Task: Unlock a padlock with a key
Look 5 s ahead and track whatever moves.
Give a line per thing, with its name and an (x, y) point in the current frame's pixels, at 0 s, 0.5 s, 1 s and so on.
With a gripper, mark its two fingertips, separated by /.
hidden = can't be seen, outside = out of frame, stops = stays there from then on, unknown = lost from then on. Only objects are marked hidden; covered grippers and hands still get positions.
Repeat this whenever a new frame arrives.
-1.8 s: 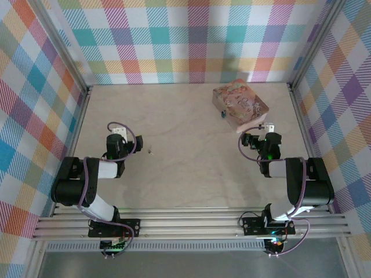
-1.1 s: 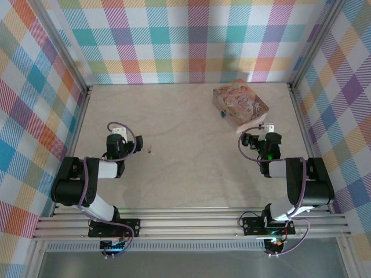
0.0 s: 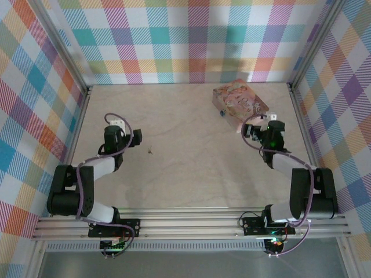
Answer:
pink illustrated tin box: (240, 106) (240, 106) (238, 105) (226, 123) (216, 138) (218, 140) (219, 142) (201, 140) (195, 130) (195, 117) (193, 117)
small blue padlock: (223, 114) (223, 114) (219, 111) (212, 134) (207, 154) (209, 156) (210, 159) (200, 158) (195, 148) (194, 134) (191, 134)
robot's left gripper: (115, 131)/(135, 130) (129, 129)/(143, 125) (155, 137)/(166, 136) (157, 140)/(169, 138) (163, 123)/(175, 121) (186, 112)/(196, 111) (191, 132)/(199, 131) (175, 146)/(183, 145) (165, 142)/(172, 140) (169, 123)/(176, 120) (165, 119)/(175, 116)
robot's right gripper: (250, 124)/(270, 125) (248, 103)/(262, 104) (228, 112)/(237, 110) (219, 133)/(225, 130) (217, 152)/(232, 151) (233, 159)/(247, 168) (230, 152)/(242, 162) (219, 140)/(230, 147) (205, 128)/(216, 134) (209, 116)/(220, 122) (205, 119)/(217, 126)

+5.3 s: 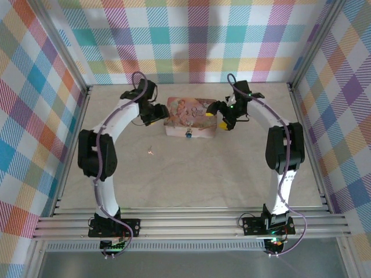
small metal keys: (151, 151) (151, 151) (151, 151) (151, 152) (154, 153) (166, 150) (188, 142) (202, 141) (203, 140) (202, 134) (201, 133)
robot's left gripper: (153, 119)/(164, 116) (140, 146)/(150, 143) (143, 149)/(151, 147) (145, 150)/(148, 150) (150, 151)/(150, 151) (161, 146)/(161, 146) (189, 138)/(189, 138) (202, 139)/(202, 139) (201, 138)/(201, 138) (193, 133)/(199, 134) (190, 128)/(198, 131)
robot's right gripper: (209, 115)/(220, 124) (213, 141)/(225, 150) (209, 147)/(221, 154) (209, 146)/(221, 153) (207, 144)/(219, 151) (204, 140)/(211, 145) (201, 129)/(206, 133) (202, 131)/(204, 133) (202, 132)/(204, 134) (204, 129)/(204, 129) (201, 128)/(201, 127)

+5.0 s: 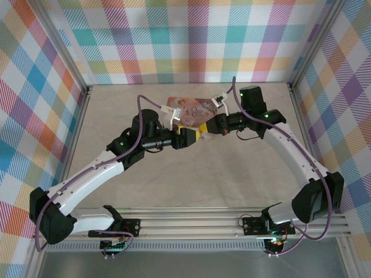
small metal keys: (201, 133) (201, 131) (200, 131) (199, 131) (202, 131) (201, 130) (200, 128) (199, 126) (201, 127) (201, 127) (191, 137)
robot's left gripper: (191, 128)/(198, 131) (198, 129)/(200, 130) (195, 129)/(195, 129) (196, 127)/(196, 127) (199, 129)/(199, 129) (192, 127)/(197, 128) (192, 124)/(195, 124) (195, 122)/(197, 122) (198, 124)/(200, 124) (200, 123)/(200, 123) (188, 132)/(188, 132)
robot's right gripper: (201, 128)/(201, 127) (200, 126)/(200, 126) (204, 120)/(207, 120) (201, 123)/(203, 124) (199, 124)/(199, 124) (202, 122)/(202, 122) (201, 121)/(201, 121) (200, 119)/(200, 119) (200, 119)/(200, 119) (200, 119)/(200, 119) (200, 119)/(205, 119)

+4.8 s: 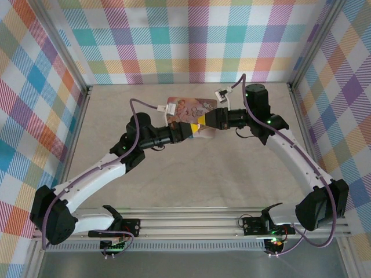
pink illustrated tin box: (191, 118) (191, 118) (191, 118) (191, 118) (190, 117) (190, 115) (189, 115) (190, 116) (194, 123) (199, 129) (197, 128)
small metal keys: (200, 127) (177, 151) (171, 157) (165, 163) (161, 166) (158, 169) (158, 170) (161, 169) (173, 164) (184, 159) (186, 156)
robot's left gripper: (197, 125)/(197, 125) (175, 150)/(175, 150) (163, 163)/(163, 163) (161, 163)/(161, 163) (158, 165)/(158, 165) (155, 168)/(155, 168) (154, 169)/(154, 169) (158, 168)/(158, 168) (172, 164)/(172, 164) (183, 158)/(183, 158) (183, 155)/(183, 155)
robot's right gripper: (200, 119)/(202, 119) (196, 130)/(204, 130) (188, 144)/(199, 142) (187, 138)/(198, 136) (184, 135)/(196, 133) (187, 134)/(195, 133) (188, 131)/(193, 131) (188, 134)/(191, 133) (200, 142)/(204, 142) (205, 148)/(208, 148) (196, 138)/(199, 139)

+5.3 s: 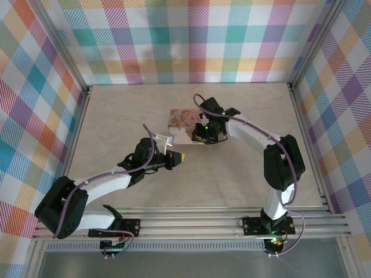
pink illustrated tin box: (194, 127) (194, 127) (194, 128) (194, 127) (193, 125) (193, 122) (192, 119) (191, 118) (189, 117) (187, 113) (186, 112)
small metal keys: (185, 155) (187, 152) (189, 149) (187, 150) (181, 155) (175, 160) (170, 164) (168, 165) (167, 166) stops
robot's left gripper: (183, 153)/(183, 153) (184, 148)/(184, 148) (187, 146)/(187, 146) (184, 149)/(184, 149) (172, 161)/(172, 161) (169, 162)/(169, 162) (167, 163)/(167, 163) (166, 165)/(166, 165) (164, 165)/(164, 165) (163, 163)/(163, 163) (162, 163)/(162, 163)
robot's right gripper: (195, 139)/(199, 140) (195, 136)/(198, 137) (193, 135)/(194, 135) (195, 142)/(201, 142) (187, 146)/(200, 144) (187, 140)/(197, 138) (188, 139)/(194, 137) (192, 137)/(193, 137) (193, 142)/(204, 138) (182, 128)/(194, 127) (184, 129)/(194, 128)

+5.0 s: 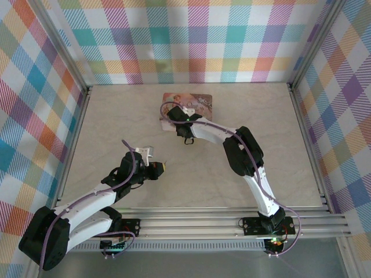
pink illustrated tin box: (186, 112) (185, 111) (186, 112) (187, 112) (191, 124) (193, 131) (194, 130) stops
small metal keys: (165, 164) (165, 164) (165, 164) (165, 164) (172, 161) (180, 158) (186, 151) (188, 147) (190, 146) stops
robot's left gripper: (162, 163)/(162, 163) (162, 163)/(162, 163) (161, 163)/(161, 163) (161, 163)/(161, 163) (168, 160)/(168, 160) (179, 157)/(179, 157) (184, 150)/(184, 150) (186, 146)/(186, 146) (190, 144)/(190, 144) stops
robot's right gripper: (184, 129)/(194, 128) (183, 127)/(191, 127) (182, 126)/(186, 126) (185, 131)/(189, 130) (193, 145)/(197, 144) (196, 143)/(200, 143) (196, 139)/(200, 139) (193, 137)/(197, 138) stops

